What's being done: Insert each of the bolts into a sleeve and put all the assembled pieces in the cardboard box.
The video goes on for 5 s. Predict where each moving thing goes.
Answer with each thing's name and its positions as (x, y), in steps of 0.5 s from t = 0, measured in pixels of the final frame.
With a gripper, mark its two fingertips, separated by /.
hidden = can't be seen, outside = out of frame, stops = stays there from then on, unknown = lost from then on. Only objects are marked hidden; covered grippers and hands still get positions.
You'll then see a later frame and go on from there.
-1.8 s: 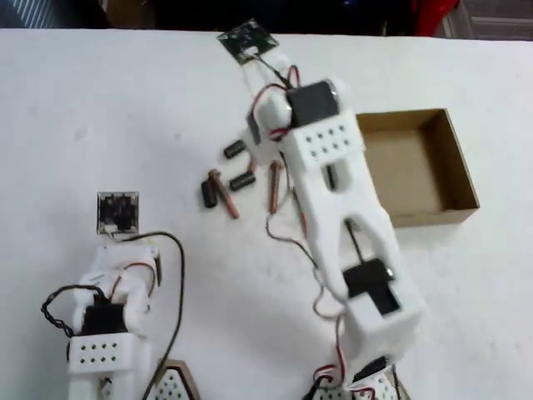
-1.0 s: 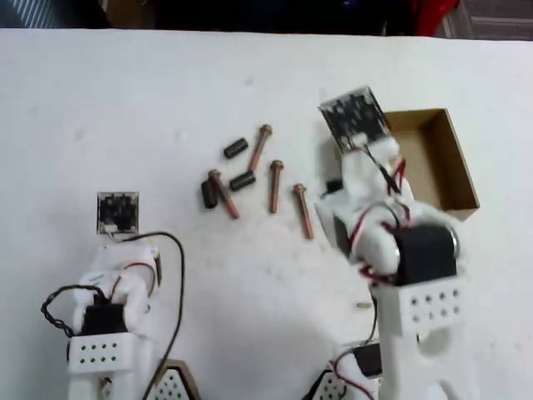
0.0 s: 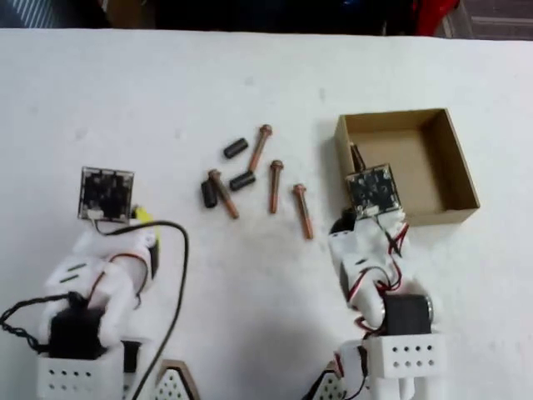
black sleeve: (349, 217) (346, 221) (346, 222) (346, 223) (346, 224) stops
left gripper: (130, 205)/(138, 207) (143, 185)/(152, 186) (169, 187)/(186, 190) (195, 188)/(220, 194) (222, 190)/(254, 198) (217, 186)/(249, 187) (212, 182)/(243, 177) (208, 179)/(236, 170) (208, 180)/(220, 176) (211, 179)/(222, 175) (218, 181)/(240, 174)
right gripper: (341, 219)/(356, 216) (338, 223)/(353, 220) (338, 224)/(353, 221) (338, 226)/(353, 222) (337, 227)/(352, 223) (337, 228)/(352, 224) stops

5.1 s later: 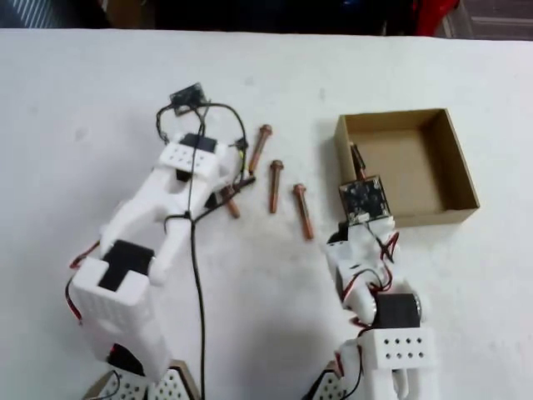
copper bolt: (225, 193) (225, 193) (225, 193) (225, 193) (225, 193) (225, 193) (225, 193) (221, 194) (216, 196) (213, 194) (214, 188)
left gripper: (219, 182)/(245, 173) (196, 178)/(213, 172) (182, 177)/(201, 171) (178, 175)/(204, 167) (188, 165)/(214, 157) (200, 177)/(218, 168) (211, 185)/(226, 178) (212, 186)/(225, 183) (211, 185)/(222, 186) (210, 181)/(220, 184) (212, 172)/(222, 174)

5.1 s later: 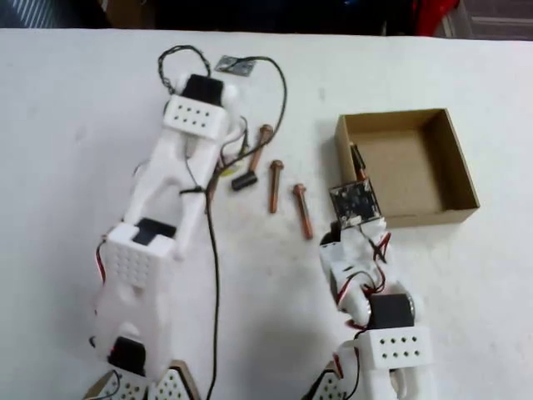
copper bolt: (214, 187) (215, 197) (182, 227) (164, 239) (161, 225) (135, 214) (132, 203) (148, 188) (165, 173) (189, 162) (212, 160)
black sleeve: (337, 229) (330, 233) (314, 235) (304, 232) (274, 227) (244, 213) (225, 215) stops
left gripper: (212, 170)/(222, 173) (217, 177)/(227, 179) (185, 205)/(195, 208) (163, 218)/(174, 220) (155, 211)/(167, 213) (127, 202)/(140, 204) (122, 192)/(137, 193) (139, 176)/(154, 177) (157, 162)/(173, 162) (182, 151)/(198, 151) (206, 148)/(223, 148)
right gripper: (329, 233)/(344, 228) (321, 236)/(336, 231) (306, 238)/(321, 232) (297, 233)/(311, 227) (267, 225)/(280, 218) (234, 215)/(249, 203) (215, 217)/(231, 204) stops

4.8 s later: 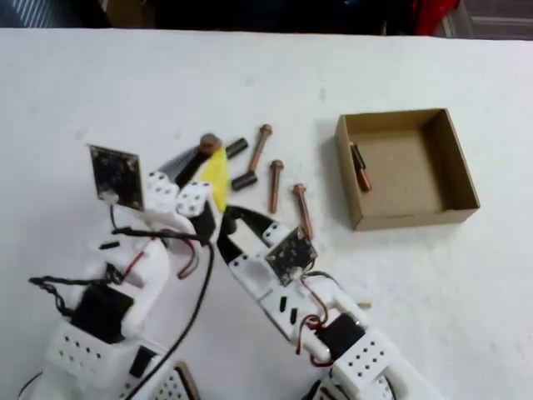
copper bolt: (211, 161) (215, 158) (213, 167) (209, 174) (211, 184) (218, 203) (222, 211) (225, 215) (228, 220) (260, 211) (323, 180)
black sleeve: (227, 220) (226, 217) (224, 217) (225, 216) (225, 217) (224, 219) (223, 218) (224, 217) (227, 217) (260, 208) (323, 178)
left gripper: (205, 149)/(222, 149) (208, 147)/(225, 147) (207, 155)/(223, 154) (202, 162)/(218, 161) (203, 172)/(218, 171) (209, 192)/(225, 191) (211, 200)/(240, 203) (203, 191)/(250, 200) (183, 167)/(229, 176) (143, 175)/(167, 177) (137, 204)/(148, 204)
right gripper: (217, 222)/(232, 208) (217, 218)/(232, 205) (215, 219)/(231, 206) (216, 218)/(231, 204) (216, 219)/(231, 205) (215, 220)/(231, 207) (215, 220)/(231, 207) (215, 219)/(232, 206) (217, 219)/(234, 206) (251, 206)/(267, 198) (312, 177)/(331, 171)

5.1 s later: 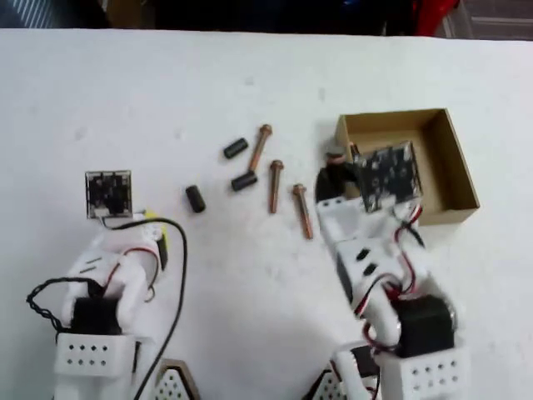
copper bolt: (336, 173) (388, 152) (384, 162) (372, 173) hidden hidden hidden (373, 173) stops
black sleeve: (336, 171) hidden hidden (371, 164) hidden hidden hidden (371, 165) stops
left gripper: (137, 211)/(147, 210) (142, 223)/(151, 222) (143, 224)/(152, 223) (143, 224)/(152, 223) (138, 224)/(146, 223) (134, 225)/(143, 224) (135, 226)/(143, 225) (135, 226)/(143, 225) (128, 227)/(137, 225) (124, 227)/(132, 225) (120, 227)/(128, 226)
right gripper: (325, 170)/(345, 165) (381, 147)/(396, 144) (376, 156)/(390, 153) (365, 165)/(378, 162) (347, 137)/(367, 133) (322, 123)/(346, 117) (289, 135)/(312, 127) (266, 176)/(288, 168) (252, 188)/(274, 185) (239, 197)/(261, 193) (227, 206)/(248, 200)

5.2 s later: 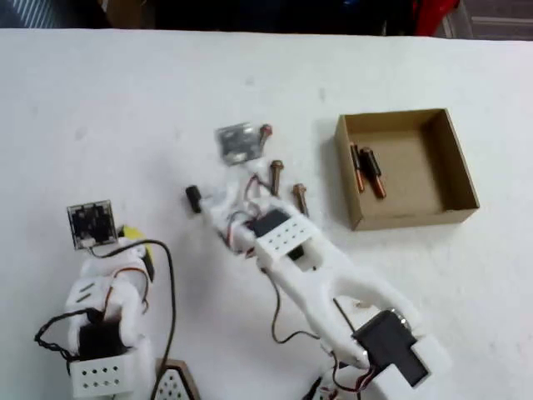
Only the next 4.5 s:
left gripper: (118, 227)/(127, 226) (97, 246)/(106, 244) (89, 250)/(98, 248) (87, 251)/(96, 249) (85, 252)/(94, 251) (84, 252)/(93, 251) (85, 252)/(95, 250) (86, 252)/(95, 250) (90, 250)/(99, 248) (94, 248)/(103, 247)
right gripper: (222, 209)/(242, 203) (191, 212)/(209, 198) (179, 197)/(199, 182) (184, 199)/(200, 189) (188, 201)/(201, 195) (185, 180)/(197, 174) (195, 153)/(207, 146) (252, 172)/(265, 165) (296, 212)/(309, 206) (296, 246)/(309, 240)

